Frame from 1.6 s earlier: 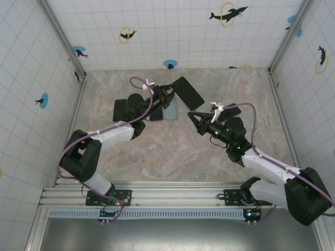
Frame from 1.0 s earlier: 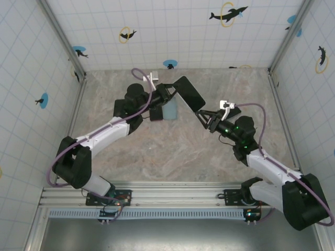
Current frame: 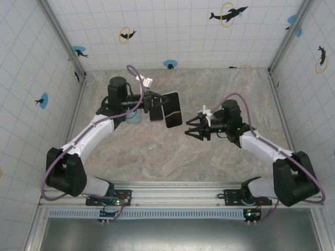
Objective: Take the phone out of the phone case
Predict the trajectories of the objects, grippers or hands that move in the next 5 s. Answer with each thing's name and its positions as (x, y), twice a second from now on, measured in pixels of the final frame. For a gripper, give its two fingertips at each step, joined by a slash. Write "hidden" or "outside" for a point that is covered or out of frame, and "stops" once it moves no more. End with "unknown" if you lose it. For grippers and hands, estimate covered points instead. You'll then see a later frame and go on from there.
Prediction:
black phone: (172, 110) (171, 112) (170, 114) (170, 116) (172, 121) (174, 127) (174, 127) (170, 111) (170, 108) stops
light blue phone case: (172, 110) (171, 112) (170, 114) (170, 116) (172, 121) (174, 127) (174, 127) (170, 111) (170, 108) stops
robot's left gripper: (168, 99)/(169, 100) (169, 103)/(169, 104) (168, 105)/(169, 105) (168, 105)/(168, 106) (169, 106)/(169, 106) (172, 108)/(172, 109) (172, 115)/(173, 115) (164, 101)/(164, 100) (163, 97)/(163, 97) stops
robot's right gripper: (185, 132)/(186, 124) (176, 134)/(176, 129) (176, 135)/(176, 133) (175, 135)/(174, 134) (174, 132)/(174, 131) (176, 123)/(177, 123) (178, 108)/(178, 108) (185, 114)/(189, 110) (184, 113)/(187, 111) (181, 116)/(184, 115) (179, 111)/(180, 112)

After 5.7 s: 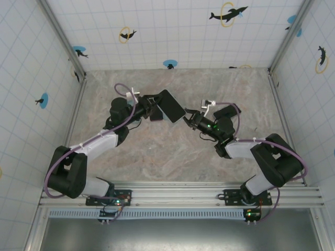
black phone: (170, 106) (175, 102) (178, 103) (178, 103) (178, 102) (178, 102) (178, 101) (180, 100) (181, 99) stops
light blue phone case: (170, 106) (175, 102) (178, 104) (178, 104) (178, 103) (178, 102) (179, 102) (180, 101) (181, 100) stops
robot's left gripper: (161, 99)/(162, 96) (162, 110)/(163, 105) (176, 122)/(177, 117) (180, 121)/(180, 115) (182, 121)/(181, 115) (183, 120)/(182, 115) (183, 118)/(182, 113) (182, 117)/(181, 112) (182, 115)/(181, 110) (181, 109)/(180, 105) (182, 107)/(182, 106)
robot's right gripper: (179, 109)/(179, 110) (183, 106)/(183, 106) (186, 108)/(186, 108) (185, 108)/(186, 108) (185, 108)/(186, 108) (185, 107)/(185, 107) (185, 106)/(185, 107) (185, 105)/(186, 105) (187, 105)/(187, 105) stops

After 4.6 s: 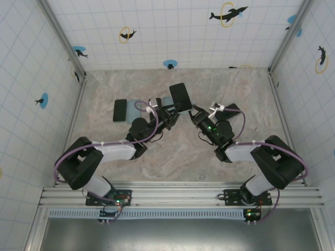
black phone: (181, 98) (182, 97) (186, 98) (189, 99) (192, 99) (192, 100) (192, 102) (191, 104) stops
light blue phone case: (181, 98) (183, 98) (192, 98) (204, 99) (211, 100) (212, 101) (211, 102) (210, 103) (210, 104) (208, 104) (206, 105)
robot's left gripper: (181, 108)/(181, 104) (182, 107)/(182, 106) (186, 109)/(186, 108) (188, 108)/(189, 107) (191, 108)/(191, 107) (192, 110)/(192, 109) (191, 108)/(191, 107) (190, 110)/(191, 110) (187, 114)/(190, 111) (183, 114)/(187, 111) (181, 105)/(187, 102)
robot's right gripper: (187, 104)/(188, 104) (188, 104)/(188, 104) (197, 106)/(197, 107) (212, 104)/(212, 104) (218, 106)/(218, 106) (217, 107)/(217, 107) (215, 109)/(216, 109) (215, 109)/(215, 110) (215, 110)/(215, 111) (214, 113)/(215, 113) (210, 109)/(211, 109)

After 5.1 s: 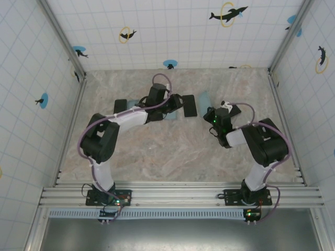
robot's left gripper: (181, 104)/(186, 101) (172, 112)/(180, 108) (170, 115)/(178, 111) (171, 117)/(179, 113) (172, 117)/(180, 114) (172, 117)/(180, 114) (172, 117)/(181, 114) (173, 118)/(182, 115) stops
robot's right gripper: (209, 108)/(209, 108) (207, 105)/(208, 106) (206, 104)/(213, 107) (216, 101)/(231, 107) (223, 106)/(237, 117) (223, 107)/(237, 117) (222, 106)/(236, 116) (222, 109)/(235, 117) (222, 110)/(235, 119) (225, 113)/(235, 121) (225, 112)/(235, 121)

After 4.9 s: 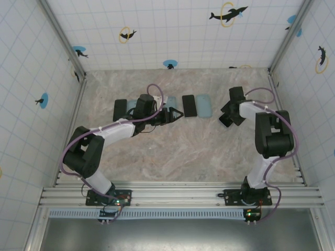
black phone with dark case: (232, 116) (228, 120) (224, 116) (221, 112) (219, 114) (213, 110) (205, 105) stops
robot's left gripper: (175, 118)/(183, 115) (183, 121)/(192, 119) (203, 120)/(211, 119) (212, 118)/(216, 118) (213, 119)/(215, 119) (206, 119)/(208, 119) (197, 109)/(198, 109) (199, 112)/(199, 112) (199, 112)/(199, 112) (195, 106)/(197, 103) (194, 106)/(196, 102)
robot's right gripper: (226, 111)/(235, 120) (223, 117)/(232, 127) (220, 106)/(227, 117) (217, 106)/(223, 116) (216, 107)/(222, 117) (215, 105)/(225, 115) (217, 102)/(220, 107) (215, 100)/(215, 102) (215, 99)/(215, 99) (215, 96)/(215, 96) (214, 99)/(214, 100)

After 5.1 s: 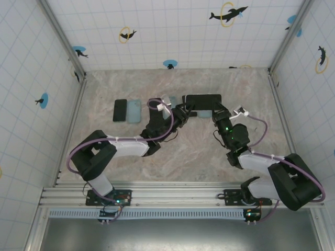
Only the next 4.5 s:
black phone with dark case: (204, 102) (205, 102) (202, 101) (196, 99) (191, 97) stops
robot's left gripper: (193, 106)/(194, 102) (198, 104)/(198, 101) (200, 102)/(200, 101) (188, 96)/(188, 95) (187, 95)/(187, 94) (187, 95)/(187, 94) (185, 93)/(185, 92) (185, 93)/(185, 92) stops
robot's right gripper: (214, 99)/(214, 100) (215, 102)/(215, 103) (215, 101)/(215, 105) (216, 102)/(219, 106) (204, 108)/(204, 111) (201, 109)/(201, 111) stops

